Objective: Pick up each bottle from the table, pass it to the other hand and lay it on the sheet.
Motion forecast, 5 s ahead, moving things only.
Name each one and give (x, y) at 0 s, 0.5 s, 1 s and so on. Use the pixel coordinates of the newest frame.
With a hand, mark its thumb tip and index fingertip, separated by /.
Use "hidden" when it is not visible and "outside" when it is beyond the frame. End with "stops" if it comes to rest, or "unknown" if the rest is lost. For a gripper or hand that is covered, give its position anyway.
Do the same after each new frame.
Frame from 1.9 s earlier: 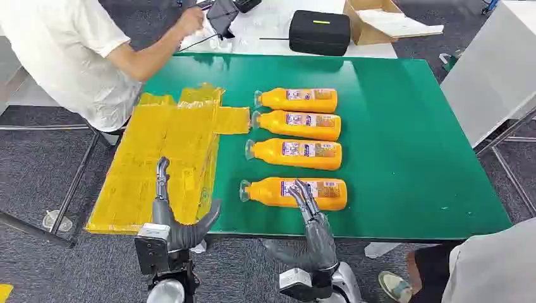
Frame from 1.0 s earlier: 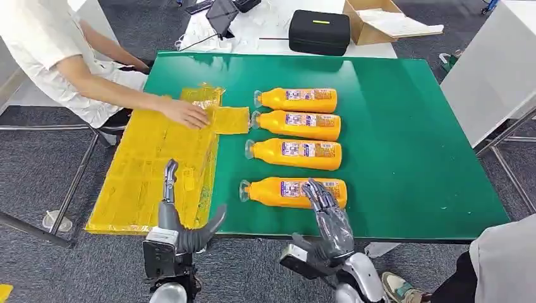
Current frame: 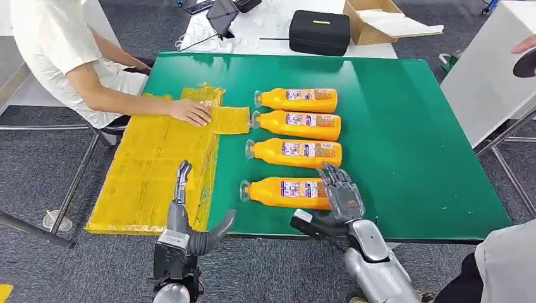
orange detergent bottle: (296, 193) (293, 191) (290, 189) (287, 187) (290, 184) (293, 180) (283, 180) (254, 186) (229, 192) (222, 191) (215, 191)
white and black handheld controller: (528, 64) (528, 70) (529, 77) (530, 84) hidden hidden hidden hidden hidden hidden hidden
left robot hand: (233, 211)/(187, 162) (236, 210)/(190, 161) (238, 209)/(194, 160) (241, 208)/(198, 159) (228, 209)/(187, 167) (215, 210)/(176, 175) (214, 212)/(178, 181) (234, 215)/(198, 183) (247, 215)/(213, 183) (240, 206)/(211, 178) (232, 197)/(209, 174)
right robot hand: (308, 213)/(319, 170) (308, 210)/(313, 170) (307, 208)/(306, 171) (307, 205)/(300, 172) (307, 207)/(306, 172) (307, 208)/(311, 172) (297, 211)/(303, 174) (273, 217)/(275, 177) (252, 221)/(251, 180) (241, 224)/(245, 178) (230, 226)/(240, 176)
right person's hand with red bracelet: (533, 69)/(513, 51) (534, 75)/(513, 61) (534, 82)/(513, 71) (534, 89)/(513, 80) outside outside outside outside outside outside outside

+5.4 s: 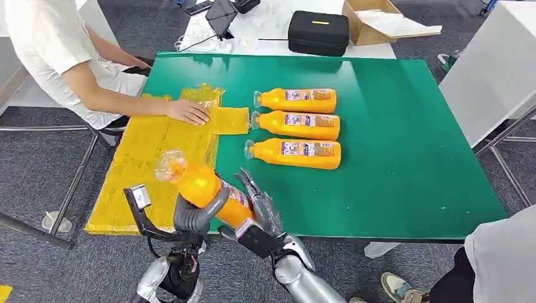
orange detergent bottle: (209, 191) (184, 186) (150, 181) (162, 187) (171, 185) (176, 182) stops
orange detergent bottle: (296, 153) (296, 153) (296, 153) (296, 153) (296, 153) (296, 153) (296, 153) (296, 153) (298, 162) (302, 173) (304, 187)
white and black handheld controller: hidden hidden (502, 142) (476, 138) (477, 136) (494, 129) (509, 121) hidden hidden hidden (527, 42)
left robot hand: (226, 189)/(207, 170) (203, 181)/(173, 168) (176, 174)/(131, 174) (183, 195)/(166, 169) (190, 198)/(183, 164) (199, 198)/(193, 160) (207, 199)/(202, 156) (211, 199)/(208, 150) (230, 202)/(209, 150) (244, 204)/(209, 151) (243, 206)/(206, 154)
right robot hand: (221, 228)/(235, 174) (235, 229)/(247, 177) (260, 226)/(272, 176) (281, 223)/(296, 174) (275, 228)/(287, 176) (272, 229)/(282, 176) (270, 229)/(280, 176) (268, 235)/(280, 180) (274, 234)/(284, 183) (287, 228)/(294, 182) (312, 212)/(321, 170)
left person's right hand: (198, 104)/(210, 117) (198, 104)/(210, 117) (198, 104)/(210, 117) (198, 104)/(210, 117) (197, 105)/(209, 119) (199, 106)/(211, 119) (201, 106)/(213, 120) (199, 105)/(211, 118) (237, 136)/(240, 149) (268, 165)/(264, 178) (255, 170)/(252, 184)
right person's hand with red bracelet: outside outside (481, 112)/(461, 127) (454, 108)/(437, 123) (450, 109)/(436, 124) (467, 101)/(454, 116) (484, 93)/(471, 107) outside outside outside (528, 48)/(515, 31)

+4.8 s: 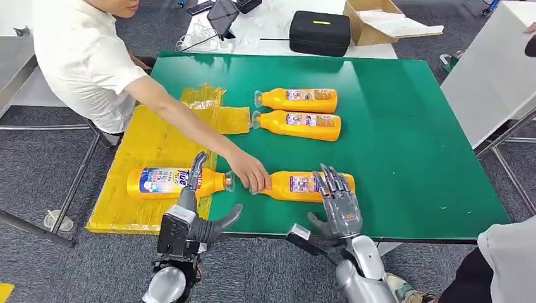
orange detergent bottle: (179, 182) (179, 173) (180, 128) (188, 99) (190, 92) stops
orange detergent bottle: (305, 187) (303, 186) (301, 181) (303, 179) (286, 180) (264, 181) (241, 184) (219, 188) (217, 185) (202, 182) (187, 179)
white and black handheld controller: (533, 45) (519, 42) (504, 62) (528, 38) hidden hidden hidden hidden hidden hidden hidden
left robot hand: (241, 206)/(204, 153) (245, 207)/(208, 154) (247, 207)/(211, 154) (250, 207)/(214, 153) (251, 213)/(218, 164) (253, 220)/(223, 177) (251, 221)/(223, 185) (240, 200)/(209, 174) (233, 194)/(203, 171) (219, 190)/(190, 169) (206, 185)/(176, 168)
right robot hand: (310, 214)/(315, 172) (316, 209)/(327, 167) (322, 202)/(327, 162) (328, 199)/(328, 164) (310, 203)/(313, 168) (287, 209)/(293, 172) (263, 215)/(272, 177) (242, 221)/(251, 182) (241, 222)/(252, 183) (242, 226)/(254, 183) (243, 229)/(256, 183)
left person's right hand: (269, 177)/(263, 189) (234, 156)/(234, 172) (201, 122)/(197, 136) (185, 115)/(191, 128) (174, 111)/(182, 123) (165, 109)/(172, 119) (155, 100)/(164, 109) (152, 78)/(166, 86) (168, 100)/(170, 108) (165, 101)/(167, 109) (161, 102)/(165, 110)
left person's left hand: (142, 65)/(151, 69) (141, 66)/(151, 69) (142, 68)/(152, 71) (142, 68)/(152, 71) (141, 67)/(151, 70) (141, 66)/(150, 69) (141, 66)/(151, 70) (143, 70)/(154, 76) (137, 64)/(146, 67) (133, 64)/(142, 66) (129, 63)/(137, 65)
right person's hand with red bracelet: (535, 48)/(525, 32) (517, 52)/(502, 34) (497, 71)/(487, 54) (524, 54)/(514, 35) outside outside outside outside outside outside outside

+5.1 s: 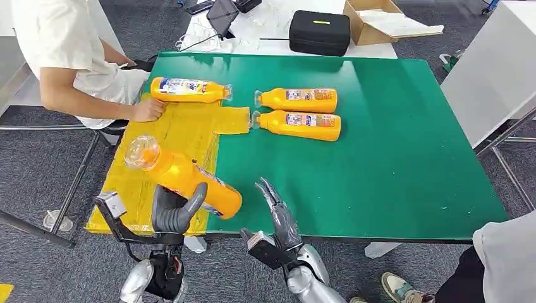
orange detergent bottle: (184, 178) (174, 179) (195, 193) (198, 187) (198, 185) (198, 184) (198, 184) (198, 184) (198, 184) (198, 184) (195, 171)
orange detergent bottle: (298, 125) (298, 125) (298, 125) (298, 125) (298, 125) (298, 125) (298, 125) (304, 151) (309, 177) (310, 185) (307, 180)
white and black handheld controller: hidden hidden (521, 176) (502, 165) (511, 160) hidden hidden hidden hidden hidden (522, 36)
left robot hand: (204, 184)/(173, 167) (194, 188)/(164, 171) (201, 211)/(198, 174) (209, 203)/(209, 167) (214, 200)/(213, 160) (220, 201)/(219, 156) (226, 203)/(227, 153) (230, 205)/(216, 155) (234, 207)/(205, 157) (241, 207)/(205, 156) (249, 205)/(213, 154)
right robot hand: (243, 230)/(256, 183) (251, 232)/(262, 185) (250, 228)/(271, 182) (244, 228)/(260, 181) (240, 228)/(259, 179) (240, 231)/(261, 180) (240, 234)/(263, 182) (268, 229)/(286, 181) (296, 224)/(308, 180) (314, 213)/(322, 169) (325, 200)/(329, 155)
left person's right hand: (161, 102)/(164, 110) (160, 101)/(163, 110) (159, 101)/(162, 110) (159, 103)/(162, 111) (159, 103)/(163, 111) (158, 102)/(162, 110) (157, 100)/(161, 109) (206, 134)/(204, 145) (255, 167)/(247, 181) (242, 177)/(232, 195) (197, 160)/(187, 182)
left person's left hand: (128, 63)/(137, 65) (133, 64)/(142, 67) (140, 65)/(149, 69) (141, 68)/(151, 71) (141, 68)/(151, 71) (141, 67)/(151, 70) (141, 66)/(151, 69) outside outside outside (140, 66)/(149, 69)
right person's hand with red bracelet: outside outside (491, 143)/(477, 157) (471, 136)/(456, 150) (478, 129)/(464, 143) outside outside outside outside outside (521, 45)/(505, 28)

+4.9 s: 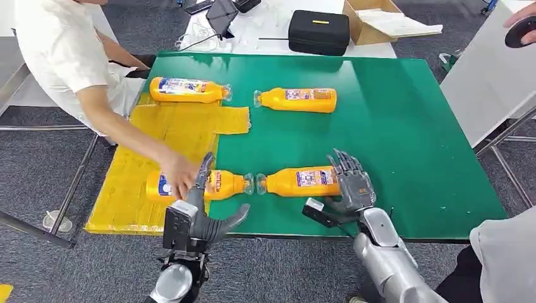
orange detergent bottle: (198, 184) (180, 119) stops
orange detergent bottle: (307, 181) (307, 178) (302, 177) (294, 177) (274, 180) (238, 188) (221, 188) (216, 190) (214, 193) (195, 190) (172, 186)
white and black handheld controller: (523, 33) (519, 49) hidden hidden hidden hidden hidden hidden hidden hidden (446, 146)
left robot hand: (248, 205)/(212, 154) (252, 206)/(218, 155) (254, 207)/(221, 157) (252, 211)/(221, 164) (240, 221)/(215, 183) (243, 210)/(214, 174) (237, 196)/(205, 159) (230, 193)/(208, 165) (225, 196)/(213, 169) (208, 196)/(199, 167) (187, 195)/(179, 162)
right robot hand: (325, 201)/(328, 156) (327, 198)/(331, 154) (325, 198)/(325, 161) (318, 201)/(317, 167) (289, 213)/(299, 174) (259, 218)/(266, 176) (246, 222)/(249, 179) (240, 227)/(246, 184) (237, 234)/(248, 180) (277, 224)/(295, 175) (328, 211)/(353, 171)
left person's right hand: (198, 172)/(188, 195) (189, 112)/(180, 129) (161, 127)/(161, 144) (139, 138)/(146, 155) (138, 137)/(145, 154) (138, 136)/(145, 153) (137, 136)/(144, 153) (137, 136)/(144, 153) (137, 136)/(144, 153) (151, 98)/(157, 112) (168, 51)/(173, 61)
right person's hand with red bracelet: (523, 41)/(505, 25) (514, 59)/(503, 42) outside outside outside outside outside (533, 94)/(528, 113) (517, 127)/(506, 139) (486, 126)/(472, 137) (451, 114)/(436, 126)

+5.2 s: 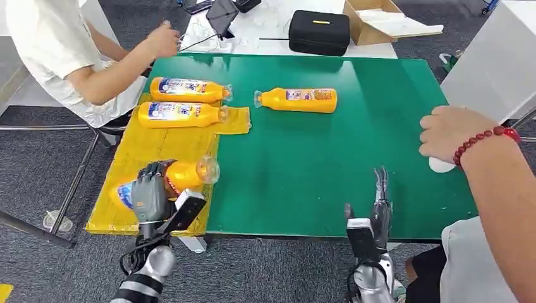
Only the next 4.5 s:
orange detergent bottle: (162, 184) (181, 184) (199, 185) (206, 185) (206, 185) (206, 185) (206, 185) (204, 186) (187, 182) (172, 141)
orange detergent bottle: (297, 100) (301, 101) (305, 103) (309, 105) (310, 105) (313, 121) (318, 148) (315, 181) (313, 184) (318, 181)
white and black handheld controller: (446, 146) (454, 148) (462, 150) (492, 143) hidden hidden hidden hidden hidden hidden
left robot hand: (179, 194)/(172, 161) (198, 196)/(194, 161) (217, 198)/(216, 161) (224, 199)/(224, 161) (226, 200)/(226, 161) (233, 203)/(232, 159) (243, 209)/(240, 156) (253, 199)/(234, 147) (261, 203)/(241, 143) (270, 208)/(250, 144)
right robot hand: (348, 205)/(376, 169) (328, 203)/(360, 165) (308, 202)/(343, 161) (301, 201)/(338, 160) (303, 200)/(340, 160) (299, 201)/(335, 160) (292, 204)/(326, 162) (293, 213)/(304, 171) (308, 207)/(312, 162) (322, 199)/(323, 155)
left person's right hand: (175, 32)/(180, 40) (223, 57)/(221, 67) (270, 81)/(262, 93) (291, 95)/(282, 108) (292, 97)/(283, 111) (293, 113)/(282, 129) (295, 141)/(282, 157) (285, 166)/(275, 182) (214, 170)/(208, 189) (181, 127)/(180, 145)
right person's hand with red bracelet: (437, 110)/(421, 122) (442, 117)/(429, 130) (448, 125)/(436, 137) (480, 116)/(470, 130) outside outside outside outside outside outside

